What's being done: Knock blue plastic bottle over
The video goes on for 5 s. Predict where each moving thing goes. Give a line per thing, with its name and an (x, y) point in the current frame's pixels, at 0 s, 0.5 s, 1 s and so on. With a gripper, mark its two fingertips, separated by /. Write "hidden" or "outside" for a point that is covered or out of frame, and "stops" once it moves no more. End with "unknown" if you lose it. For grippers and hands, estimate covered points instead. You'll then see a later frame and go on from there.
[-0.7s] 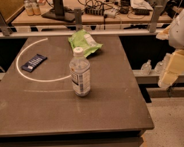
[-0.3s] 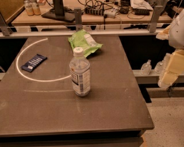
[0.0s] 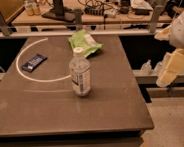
clear plastic bottle with blue and white label: (80, 73) (80, 73) (80, 73) (80, 73) (80, 73) (80, 73) (80, 73) (77, 76) (74, 72) (74, 62) (80, 44)
robot gripper: (156, 37)/(160, 84) (151, 41)/(155, 87) (143, 42)/(147, 88) (133, 42)/(136, 88) (120, 45)/(119, 90) (105, 49)/(102, 91) (94, 51)/(91, 91) (79, 64)/(75, 89) (72, 63)/(67, 83) (70, 54)/(66, 73) (74, 38)/(71, 56)

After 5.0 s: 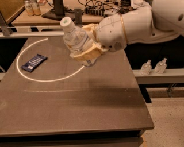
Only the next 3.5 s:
clear plastic bottle with blue and white label: (80, 44) (83, 55) (86, 65) (89, 71) (89, 76) (88, 81) (87, 82) (86, 83)
robot gripper: (74, 38)/(71, 56) (76, 49)/(79, 67) (79, 59)/(88, 79) (82, 65)/(91, 84) (83, 72)/(90, 90) (82, 76)/(90, 95) (86, 70)/(94, 96) (91, 58)/(101, 95)

